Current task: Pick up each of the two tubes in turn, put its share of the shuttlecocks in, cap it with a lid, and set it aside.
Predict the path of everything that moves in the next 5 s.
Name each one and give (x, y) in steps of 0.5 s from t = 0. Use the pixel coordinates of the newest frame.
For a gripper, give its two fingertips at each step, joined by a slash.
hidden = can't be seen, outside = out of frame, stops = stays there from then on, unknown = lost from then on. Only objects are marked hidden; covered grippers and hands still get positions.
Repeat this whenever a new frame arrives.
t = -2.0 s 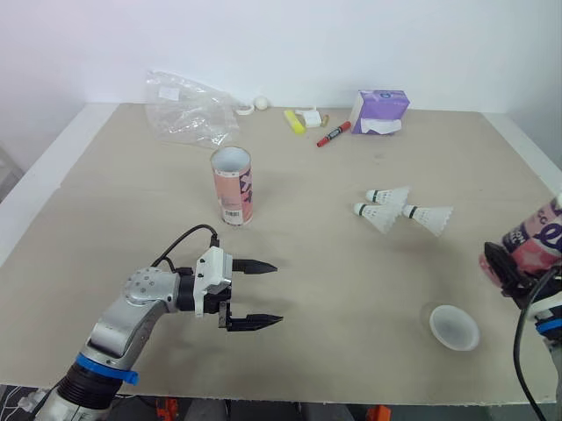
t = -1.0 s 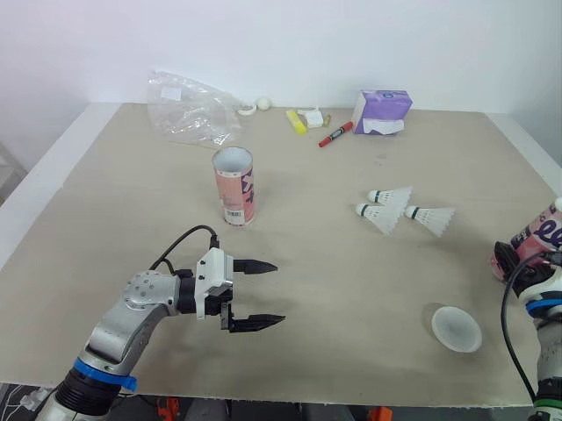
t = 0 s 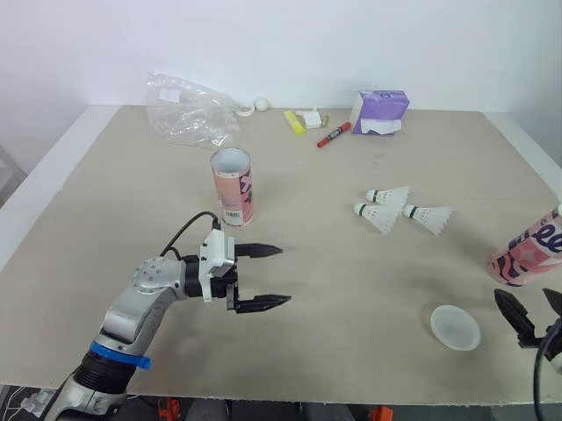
pink tube with barcode: (234, 187) (234, 187) (239, 185) (238, 184) (237, 183) (237, 182) (236, 180) (236, 180) (234, 182) (251, 213) (279, 248)
left gripper: (283, 251)/(292, 297) (264, 220)/(284, 257) (202, 205)/(236, 225) (214, 205)/(243, 224) (222, 201)/(249, 219) (228, 194)/(257, 210) (229, 191)/(259, 207) (230, 190)/(259, 203) (226, 187)/(254, 201) (248, 215)/(263, 241) (270, 249)/(275, 279)
right gripper: (494, 289)/(543, 289) (394, 278)/(422, 250) (328, 268)/(343, 232) (323, 266)/(338, 230) (321, 264)/(337, 229) (321, 261)/(336, 227) (319, 262)/(336, 227) (319, 265)/(336, 229) (318, 266)/(335, 230) (322, 282)/(337, 240) (330, 302)/(341, 255)

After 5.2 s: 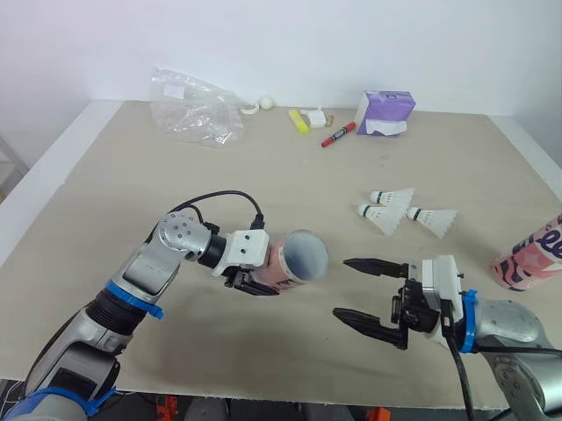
pink tube with barcode: (291, 262) (297, 265) (299, 264) (300, 263) (300, 262) (300, 261) (300, 260) (299, 256) stops
white shuttlecock: (383, 217) (383, 217) (383, 217) (383, 217) (382, 217) (378, 216) (378, 205) (366, 208) (325, 238) (310, 248) (309, 247)
right gripper: (333, 310)/(342, 261) (335, 301)/(349, 255) (350, 268)/(373, 237) (368, 231)/(399, 220) (364, 228)/(394, 219) (356, 219)/(384, 214) (370, 215)/(380, 211) (364, 227)/(375, 218) (337, 257)/(347, 225) (373, 242)/(390, 201) (422, 213)/(462, 201)

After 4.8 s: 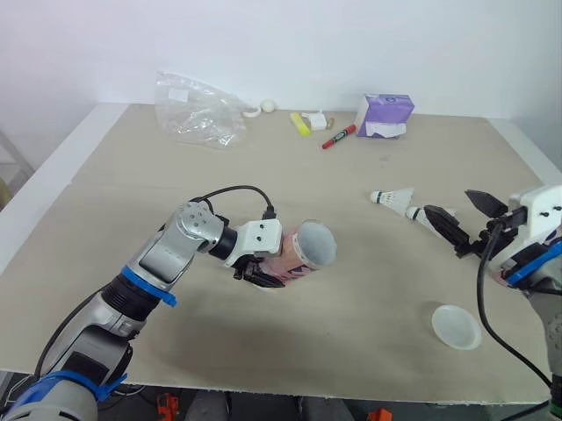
white shuttlecock: (435, 220) (435, 220) (435, 220) (436, 218) (441, 210) (442, 178) (354, 227) (338, 234) (321, 242) (315, 244) (315, 244)
right gripper: (424, 206)/(465, 191) (418, 223)/(456, 215) (417, 220)/(451, 215) (418, 217)/(446, 214) (427, 212)/(438, 211) (426, 188)/(435, 184) (356, 243)/(372, 229) (356, 235)/(377, 205) (357, 227)/(382, 180) (388, 200)/(424, 178) (392, 204)/(427, 198)

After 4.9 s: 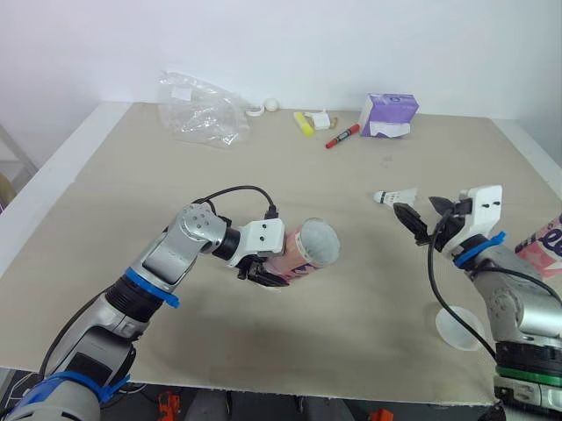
white shuttlecock: (394, 200) (394, 200) (394, 198) (393, 190) (357, 200) (332, 232) (326, 236) (320, 240) hidden hidden hidden
right gripper: (393, 203)/(429, 197) (388, 205)/(421, 201) (386, 200)/(405, 197) (384, 194)/(391, 192) (352, 221)/(368, 212) (330, 252)/(345, 240) (329, 238)/(338, 230) (329, 224)/(330, 219) (305, 246)/(304, 241) (286, 251)/(284, 247) (302, 245)/(301, 240)

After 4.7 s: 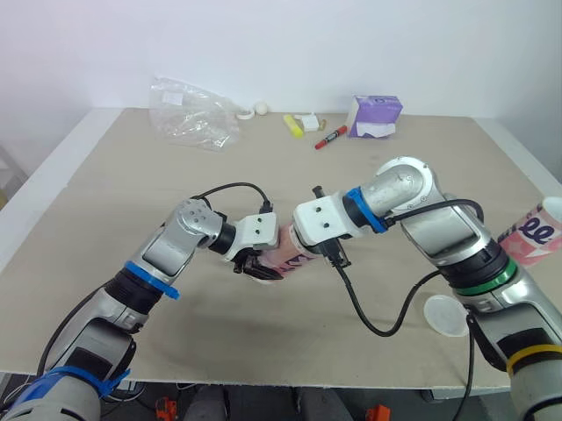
pink tube with white cap: (525, 239) (534, 243) (543, 247) (547, 253) (551, 258) (551, 260) (551, 260) (551, 260) (549, 258) (543, 252) (542, 250)
pink tube with barcode: (291, 249) (294, 247) (297, 245) (304, 253) (311, 264) stops
white shuttlecock: hidden hidden (309, 232) (312, 241) (315, 252) stops
round white plastic lid: (448, 316) (455, 321) (461, 325) (466, 329) (469, 333) (470, 334) (470, 334) (470, 334) (470, 333) (395, 246) (337, 243)
left gripper: (280, 247)/(284, 278) (283, 247)/(287, 278) (286, 246)/(291, 277) (298, 253)/(304, 286) (313, 263)/(320, 296) stops
right gripper: (279, 252)/(278, 247) (317, 240)/(316, 235) (354, 228)/(354, 223) (389, 253)/(389, 248) (423, 289)/(423, 283) (468, 319)/(468, 296) (465, 329)/(466, 294) (463, 331)/(465, 304) (461, 320)/(464, 310) (385, 226)/(386, 219) (325, 222)/(323, 216)

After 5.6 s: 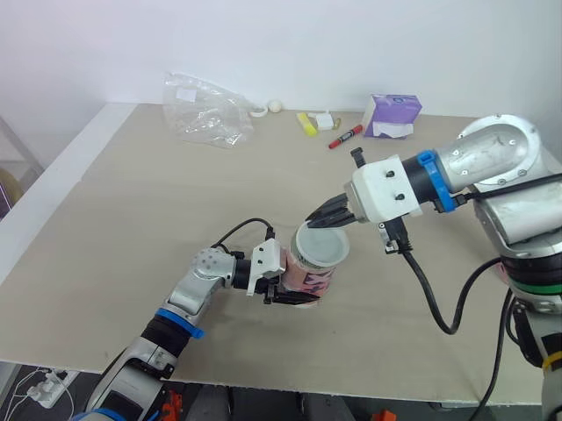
right gripper: (307, 226)/(306, 220) (306, 228)/(304, 222) (304, 230)/(302, 224) (304, 231)/(302, 225) (309, 237)/(301, 218) (310, 218)/(304, 187) (304, 235)/(301, 220) (300, 245)/(299, 240) (300, 247)/(299, 242) (324, 251)/(323, 245) (382, 257)/(383, 252)

